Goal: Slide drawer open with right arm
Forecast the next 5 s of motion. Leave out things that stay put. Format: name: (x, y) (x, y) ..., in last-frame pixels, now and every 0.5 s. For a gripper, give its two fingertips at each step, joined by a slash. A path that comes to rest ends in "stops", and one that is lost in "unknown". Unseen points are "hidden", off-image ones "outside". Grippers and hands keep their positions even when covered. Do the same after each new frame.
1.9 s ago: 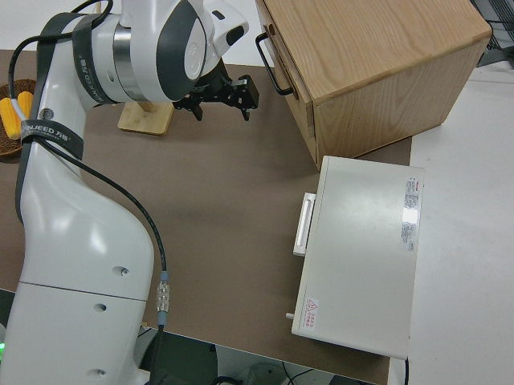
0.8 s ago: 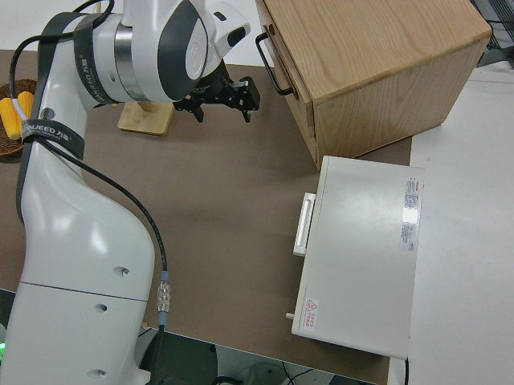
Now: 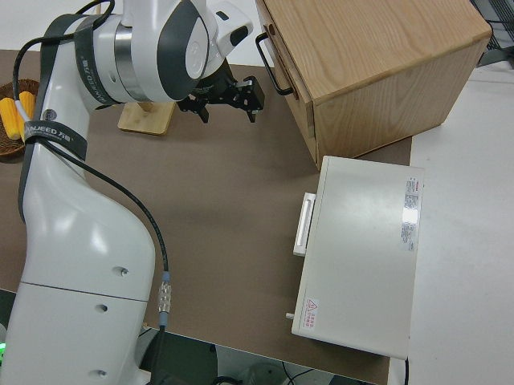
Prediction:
robot's right gripper: (254, 119)/(210, 120) (254, 123)/(210, 123) (260, 116)/(218, 124) (251, 93)/(218, 115) (246, 58)/(224, 90) (238, 45)/(228, 80) (236, 48)/(235, 80) (255, 49)/(259, 78) (265, 48)/(270, 74) (272, 55)/(275, 66) (274, 61)/(275, 65)

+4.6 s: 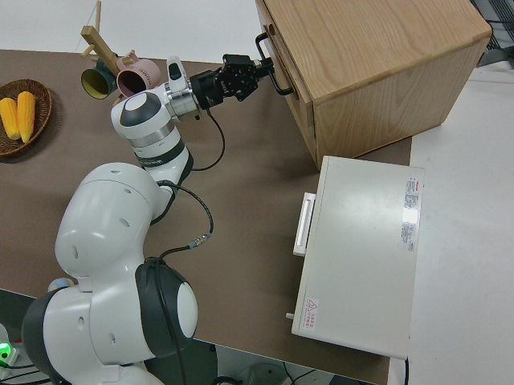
wooden drawer with black handle: (335, 53) (328, 56) (321, 58) (305, 64) (290, 69) (275, 75) (261, 80) (251, 84) (241, 87) (232, 91) (233, 92)
small green carton: hidden hidden hidden (299, 81) (289, 84) (274, 90) (259, 95) (248, 98) (238, 102) (228, 106) (229, 107)
robot's right gripper: (274, 59)/(275, 66) (274, 61)/(275, 65) (260, 66)/(261, 71) (243, 73)/(244, 77) (223, 80)/(225, 85) (212, 84)/(214, 89) (192, 92)/(194, 96) (172, 100)/(175, 105) (161, 105)/(164, 109) stops

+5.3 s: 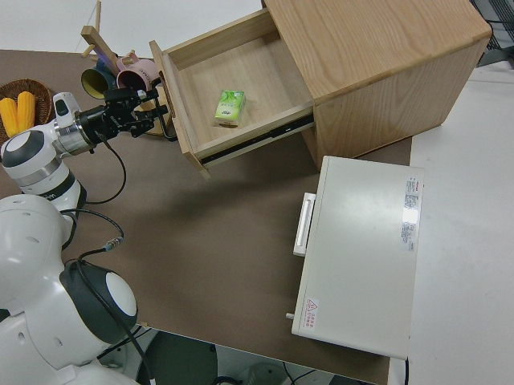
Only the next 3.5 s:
robot's right gripper: (159, 93)/(167, 107) (143, 90)/(158, 114) (135, 100)/(140, 122) (131, 112)/(120, 130) (158, 118)/(131, 126) (200, 121)/(161, 123) (230, 128)/(187, 128) (247, 131)/(202, 130)

